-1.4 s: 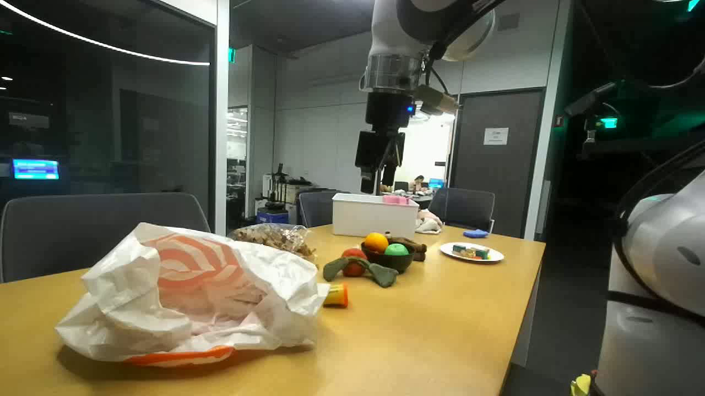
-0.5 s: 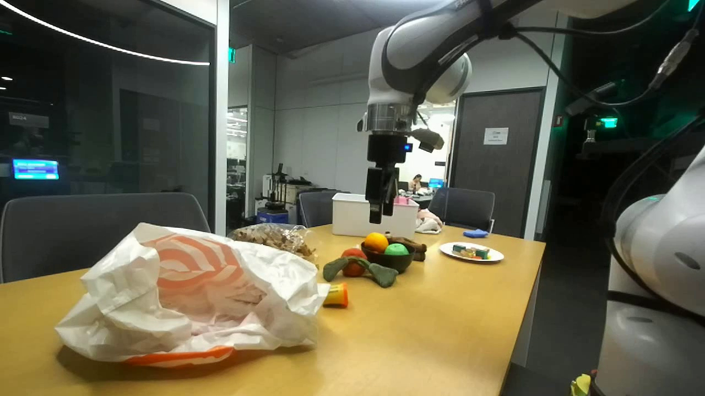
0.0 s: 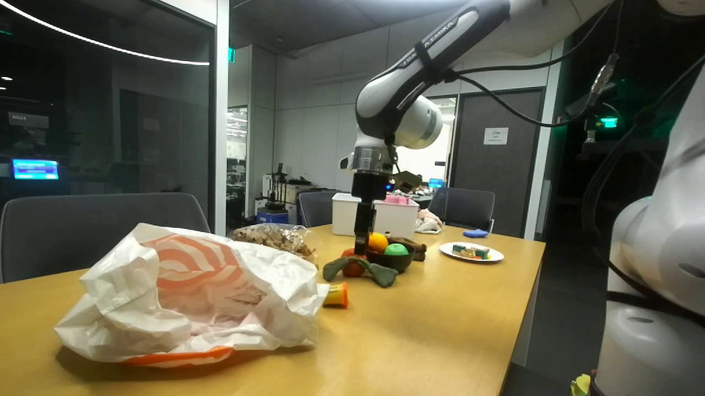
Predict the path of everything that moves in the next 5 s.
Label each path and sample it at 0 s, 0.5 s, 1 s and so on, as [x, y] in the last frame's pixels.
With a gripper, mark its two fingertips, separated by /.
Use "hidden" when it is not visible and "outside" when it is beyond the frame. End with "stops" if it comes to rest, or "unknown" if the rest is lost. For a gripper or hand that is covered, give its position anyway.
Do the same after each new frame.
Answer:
yellow tub with orange lid: [332, 295] [332, 295] [332, 295] [332, 294] [318, 270] [298, 235] [262, 240] [256, 266] [239, 283] [244, 266] [243, 273]
white and orange plastic bag: [195, 297] [195, 297] [195, 297] [195, 297] [195, 297] [195, 297] [195, 297] [193, 296] [183, 291] [191, 280] [196, 278]
gripper: [363, 247]/[360, 255] [347, 266]/[344, 278] [341, 278]/[337, 287] [339, 294]/[336, 300] [329, 278]/[326, 282] [300, 235]/[300, 241] [256, 242]/[259, 244] [254, 276]/[259, 273] [233, 285]/[236, 290] [241, 259]/[244, 269] [244, 264]/[244, 274]

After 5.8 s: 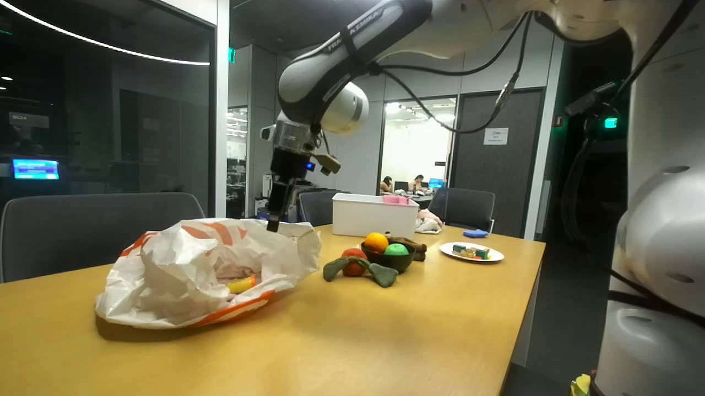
red plush vegetable with green leaves: [357, 266] [357, 266] [357, 266] [357, 266] [357, 266] [355, 267] [352, 265] [329, 239] [305, 221] [288, 232] [273, 252]
gripper: [281, 219]/[274, 230] [343, 197]/[330, 199] [364, 220]/[348, 224] [364, 247]/[349, 255] [367, 253]/[354, 265] [360, 261]/[351, 267] [354, 261]/[351, 263] [332, 236]/[329, 237] [306, 215]/[304, 216] [289, 224]/[290, 225] [276, 251]/[278, 251]

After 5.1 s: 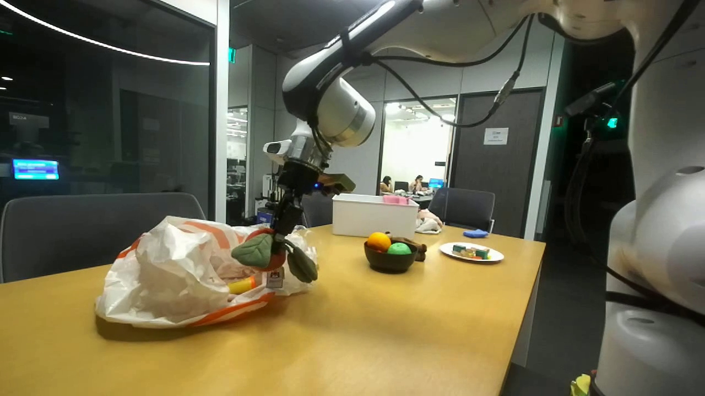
yellow tub with orange lid: [241, 286] [244, 285] [247, 284] [264, 280] [284, 285] stops
red plush vegetable with green leaves: [271, 255] [265, 261] [259, 267] [280, 267] [301, 270] stops
white and orange plastic bag: [202, 273] [204, 273] [207, 274] [231, 270] [252, 273] [258, 274] stops
gripper: [273, 252]/[275, 253] [250, 261]/[251, 262] [253, 266]/[253, 269] [275, 267]/[274, 269] [301, 268]/[300, 270] [309, 267]/[303, 271] [316, 230]/[303, 223] [351, 195]/[335, 191] [389, 204]/[369, 204] [400, 219]/[379, 223] [398, 227]/[378, 235]

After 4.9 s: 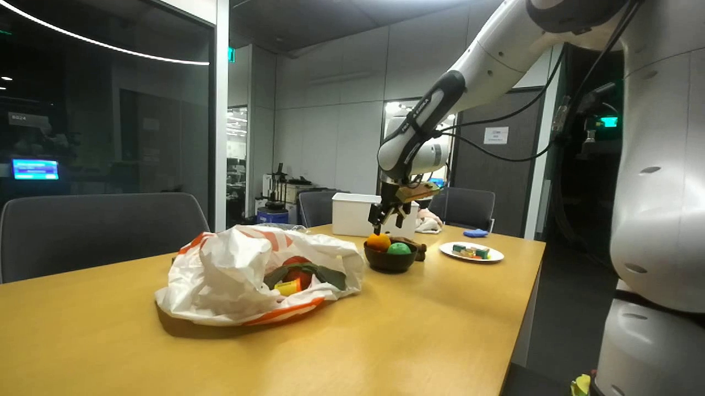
orange toy fruit: [378, 243] [378, 243] [375, 243] [370, 240] [347, 231] [310, 248] [292, 261] [289, 266] [289, 267] stops
gripper: [398, 227]/[378, 234] [392, 231]/[372, 239] [382, 241]/[366, 247] [376, 237]/[361, 243] [354, 227]/[338, 233] [311, 246]/[298, 251] [291, 261]/[286, 265] [279, 258]/[278, 269] [268, 258]/[265, 274] [286, 243]/[281, 254] [331, 209]/[318, 215]

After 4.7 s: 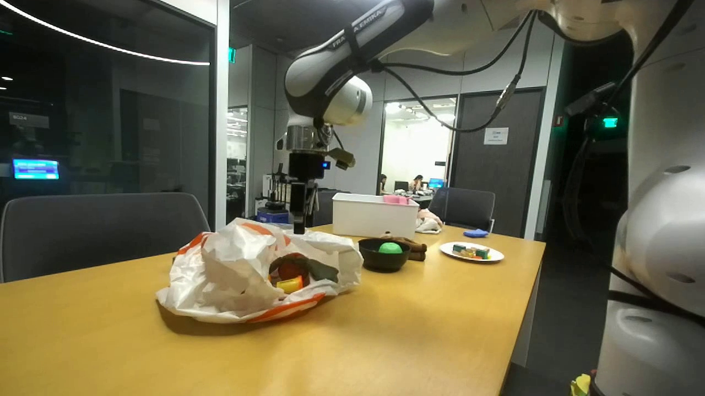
green toy fruit: [389, 253] [389, 253] [389, 253] [389, 253] [389, 253] [388, 253] [375, 240] [354, 232] [326, 248] [297, 264] [282, 270]
gripper: [309, 227]/[301, 234] [353, 207]/[337, 211] [390, 217]/[369, 220] [404, 229]/[380, 234] [405, 239]/[381, 246] [398, 245]/[377, 251] [385, 241]/[367, 245] [355, 212]/[338, 217] [301, 229]/[282, 233] [282, 255]/[268, 260] [276, 258]/[269, 268]

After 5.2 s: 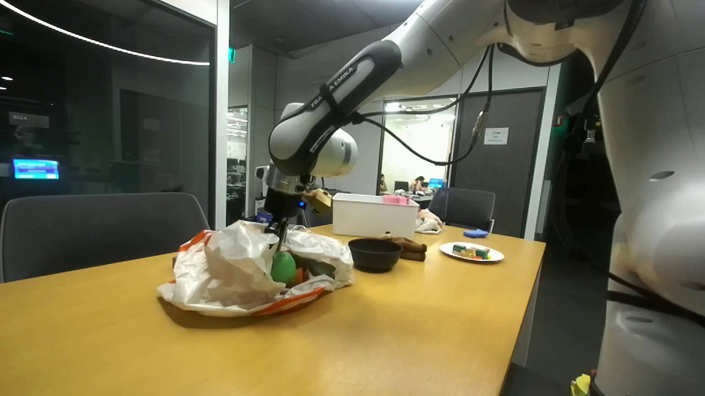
gripper: [273, 257]/[266, 268] [286, 255]/[278, 267] [321, 222]/[314, 227] [354, 203]/[339, 204] [378, 215]/[358, 213] [376, 229]/[352, 225] [382, 244]/[357, 238] [382, 255]/[357, 249] [379, 258]/[357, 253] [372, 256]/[359, 253] [358, 220]/[345, 220]

